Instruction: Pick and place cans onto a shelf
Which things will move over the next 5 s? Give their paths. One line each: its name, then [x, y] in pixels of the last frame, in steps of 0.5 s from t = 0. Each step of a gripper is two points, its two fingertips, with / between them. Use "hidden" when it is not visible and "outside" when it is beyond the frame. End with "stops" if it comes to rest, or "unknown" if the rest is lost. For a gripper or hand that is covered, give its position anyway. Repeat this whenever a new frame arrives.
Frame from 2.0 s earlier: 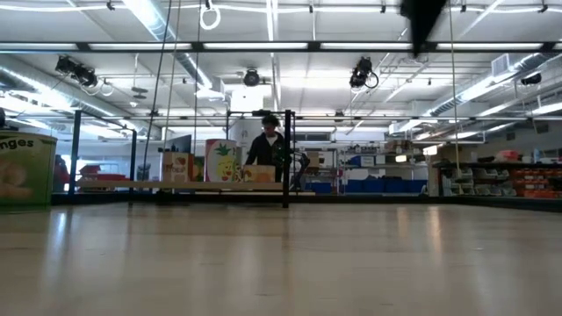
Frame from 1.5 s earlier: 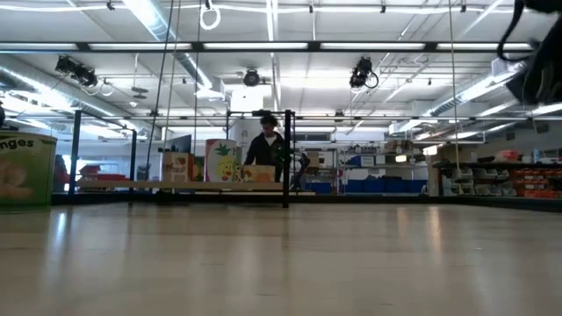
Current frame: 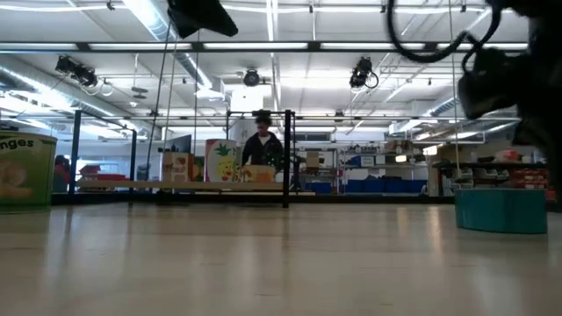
teal tuna can: [501, 211] [441, 210] [405, 209] [405, 209] [406, 209] [407, 209] [378, 210] [362, 185] [288, 68] [269, 79] [264, 125]
robot's left gripper: [233, 34]/outside [236, 132]/[230, 107] [341, 192]/[368, 177] [364, 222]/[406, 227] [385, 223]/[428, 233] [386, 207]/[426, 215] [378, 214]/[416, 222] [360, 217]/[387, 220] [295, 71]/[298, 56] [266, 88]/[269, 80] [267, 133]/[268, 128]
robot's right gripper: outside [467, 181]/[467, 181] outside outside outside [449, 226]/[449, 226] [414, 208]/[414, 208] [417, 194]/[417, 194] [412, 103]/[412, 103] [393, 105]/[394, 105] [373, 115]/[373, 115]

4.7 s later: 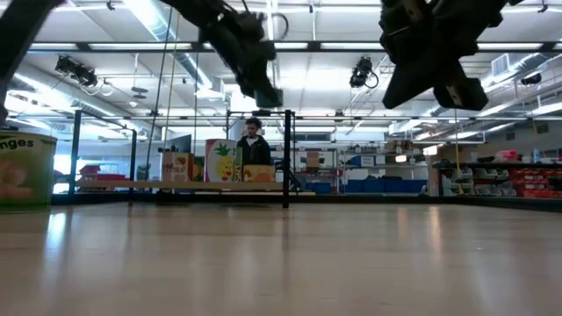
teal tuna can: [269, 98] [261, 142] hidden hidden hidden hidden hidden hidden hidden hidden hidden
robot's left gripper: [274, 103]/[276, 96] [267, 143]/[268, 140] [272, 170]/[273, 168] [269, 173]/[271, 172] [268, 173]/[269, 173] [266, 174]/[268, 174] [265, 143]/[271, 138] [212, 82]/[226, 72] [46, 92]/[37, 75] [16, 108]/[10, 112] [20, 135]/[11, 144]
robot's right gripper: [389, 107]/[389, 107] [364, 124]/[364, 124] [345, 118]/[345, 118] [343, 106]/[345, 111] [342, 107]/[346, 112] [342, 107]/[346, 112] [338, 103]/[342, 109] [325, 85]/[328, 92] [322, 78]/[325, 85] stops

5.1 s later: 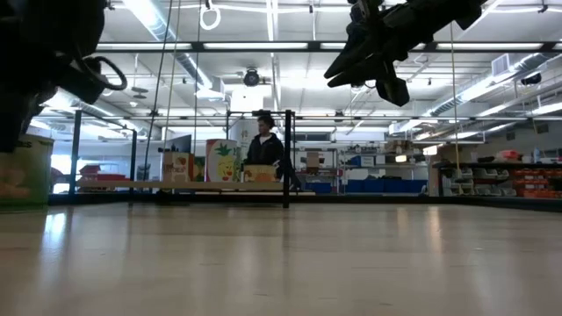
green oranges can: [19, 171] [28, 162] [90, 125] [139, 112] [152, 131] [146, 160] stops
robot's left gripper: [11, 141]/[2, 152] [8, 147]/[6, 148] [71, 102]/[71, 102] [136, 65]/[136, 65] [146, 118]/[146, 118] [148, 145]/[148, 145] [147, 143]/[147, 143] [147, 134]/[148, 137] [147, 61]/[151, 53] outside outside
robot's right gripper: [325, 78]/[329, 85] [325, 79]/[328, 86] [327, 80]/[330, 87] [332, 74]/[335, 82] [329, 80]/[333, 87] [330, 81]/[333, 88] [329, 86]/[332, 92] [329, 85]/[332, 91] [328, 86]/[331, 92] [328, 78]/[331, 84] [389, 67]/[387, 76]

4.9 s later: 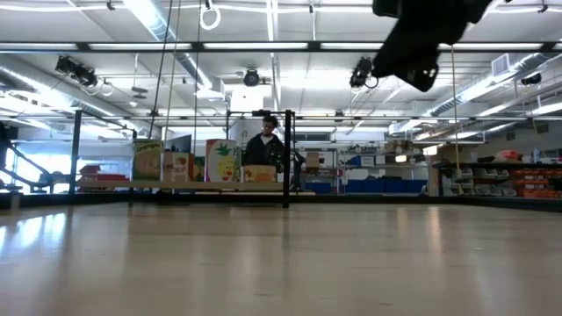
blue and yellow carrots can: hidden hidden hidden hidden [138, 91] [127, 118] [118, 150] stops
robot's left gripper: outside outside outside outside [101, 49]/[101, 49] [113, 92]/[113, 92] [110, 129]/[110, 129] [115, 132]/[114, 133] [122, 126]/[118, 130] [128, 94]/[128, 96] [118, 129]/[118, 129]
robot's right gripper: [371, 67]/[371, 75] [440, 74]/[436, 82] [445, 72]/[441, 81] [445, 75]/[441, 84] [419, 79]/[418, 87] [395, 86]/[398, 93] [368, 88]/[372, 96] [346, 73]/[350, 81] [343, 76]/[347, 84] [338, 84]/[342, 91] [337, 83]/[341, 90]

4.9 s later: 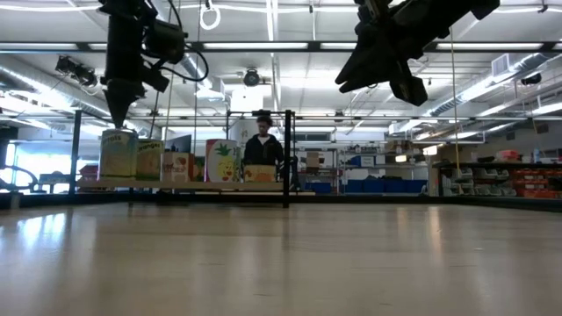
robot's left gripper: [118, 126]/[118, 127] [132, 136]/[132, 136] [135, 135]/[135, 135] [186, 127]/[186, 127] [189, 151]/[186, 149] [192, 144]/[186, 141] [196, 147]/[186, 143] [195, 151]/[186, 148] [191, 154]/[183, 151] [189, 162]/[181, 158] [179, 162]/[174, 159]
robot's right gripper: [337, 84]/[341, 91] [339, 80]/[343, 88] [339, 80]/[343, 88] [338, 82]/[342, 90] [336, 79]/[340, 87] [333, 73]/[337, 81] [328, 87]/[331, 93] [328, 89]/[330, 96] [325, 88]/[330, 99] stops

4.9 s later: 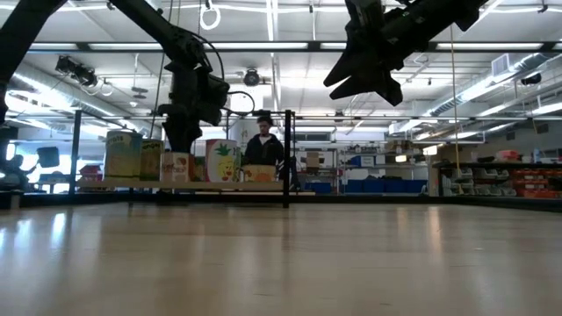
robot's left gripper: [181, 162]/[176, 159] [179, 161]/[174, 158] [183, 141]/[180, 138] [233, 55]/[236, 45] outside outside outside outside outside [133, 1]/outside [154, 51]/[153, 48]
robot's right gripper: [325, 85]/[331, 97] [325, 84]/[331, 96] [318, 77]/[324, 89] [344, 5]/[345, 13] outside outside outside outside outside outside [446, 42]/[444, 45]

